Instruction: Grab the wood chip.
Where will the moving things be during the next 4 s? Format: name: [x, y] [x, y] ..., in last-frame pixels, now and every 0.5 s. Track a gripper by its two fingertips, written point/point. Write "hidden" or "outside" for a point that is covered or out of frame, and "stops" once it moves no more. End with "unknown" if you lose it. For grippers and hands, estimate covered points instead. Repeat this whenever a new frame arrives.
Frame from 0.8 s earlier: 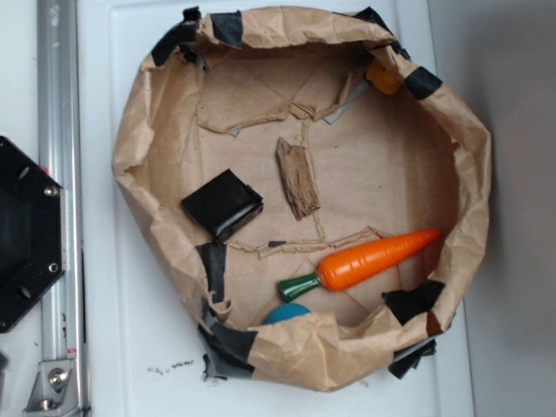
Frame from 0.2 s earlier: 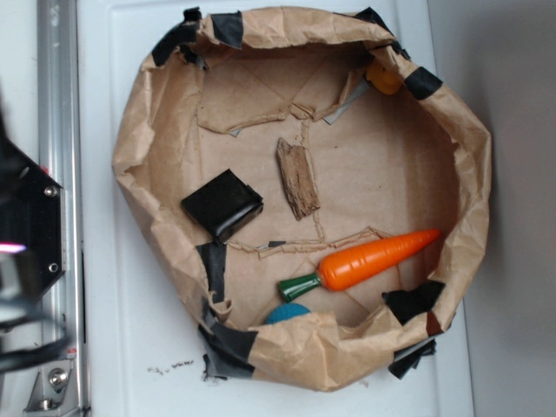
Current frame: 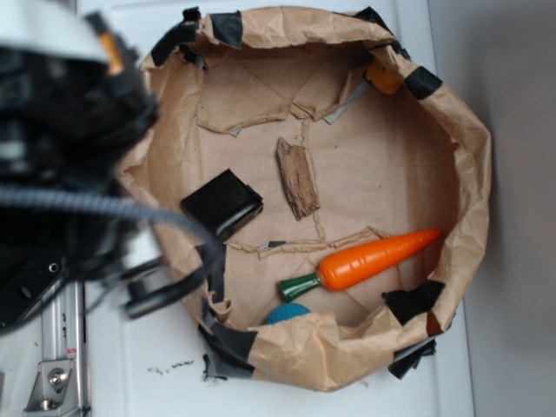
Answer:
brown wood chip: [298, 178] [298, 178] [298, 178] hidden hidden hidden hidden hidden [330, 111]
black robot gripper: [52, 213]/[130, 178] [139, 191]/[206, 151] [238, 169]/[290, 126] [281, 164]/[327, 125] [275, 168]/[323, 137] [269, 173]/[320, 150] [278, 181]/[317, 167] [273, 182]/[302, 172] [294, 140]/[321, 128]

